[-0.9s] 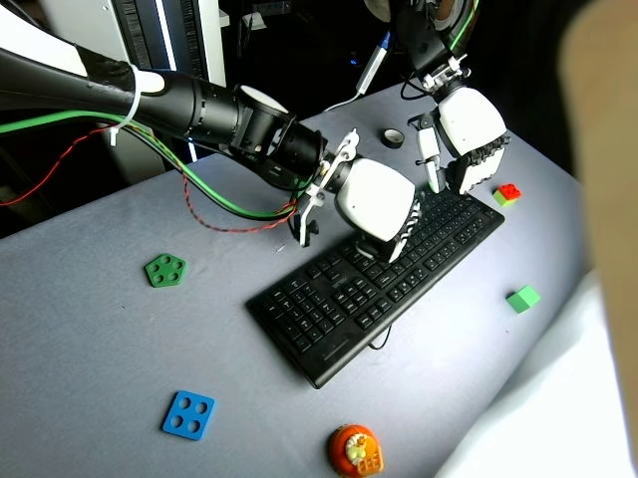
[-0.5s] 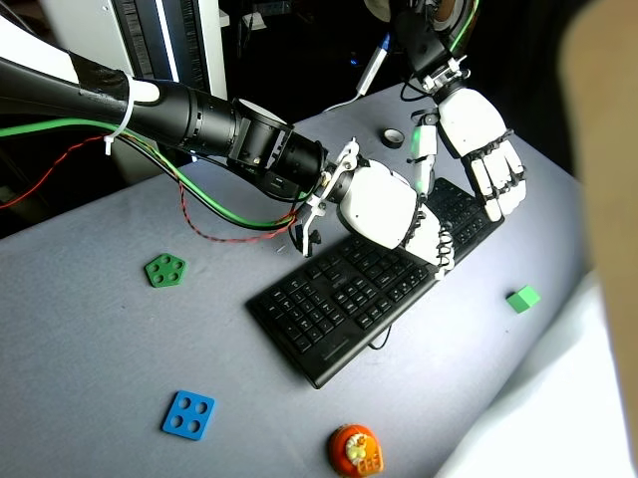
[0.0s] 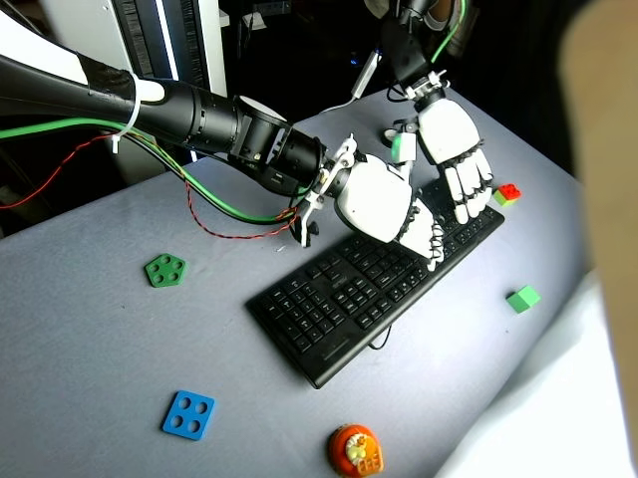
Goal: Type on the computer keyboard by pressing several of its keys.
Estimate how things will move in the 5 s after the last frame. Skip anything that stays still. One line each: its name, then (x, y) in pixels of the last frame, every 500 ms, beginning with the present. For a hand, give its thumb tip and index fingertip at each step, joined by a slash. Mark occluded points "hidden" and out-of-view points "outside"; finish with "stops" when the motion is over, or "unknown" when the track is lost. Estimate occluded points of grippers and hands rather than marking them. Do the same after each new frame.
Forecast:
left white robot hand: (394, 217)/(437, 242) (391, 216)/(425, 237) (388, 215)/(413, 233) (386, 215)/(407, 231) (384, 215)/(409, 232) (383, 215)/(415, 234) (383, 215)/(415, 234) (382, 217)/(414, 237) (378, 219)/(413, 241) (374, 220)/(411, 243) (369, 222)/(409, 245)
right white robot hand: (404, 198)/(463, 221) (405, 200)/(455, 221) (405, 202)/(448, 221) (407, 203)/(444, 221) (407, 203)/(446, 222) (405, 203)/(452, 225) (409, 202)/(456, 224) (413, 200)/(460, 221) (411, 201)/(461, 219) (407, 203)/(459, 220) (401, 202)/(452, 220)

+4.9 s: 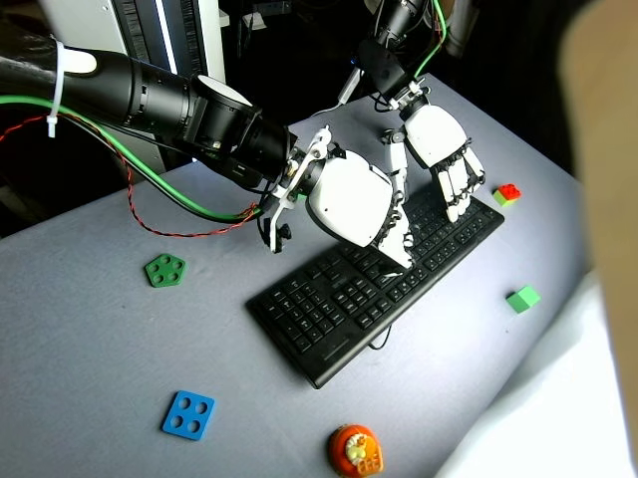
left white robot hand: (370, 221)/(410, 244) (365, 224)/(406, 250) (365, 223)/(406, 249) (364, 224)/(406, 249) (363, 224)/(406, 250) (363, 224)/(405, 250) (363, 224)/(404, 250) (362, 223)/(403, 249) (362, 223)/(403, 249) (361, 223)/(402, 249) (360, 224)/(385, 249)
right white robot hand: (401, 202)/(453, 220) (402, 201)/(451, 219) (407, 198)/(452, 220) (414, 198)/(453, 222) (418, 200)/(454, 224) (418, 201)/(457, 225) (417, 202)/(461, 226) (412, 207)/(461, 226) (411, 202)/(455, 228) (416, 197)/(455, 222) (420, 195)/(449, 206)

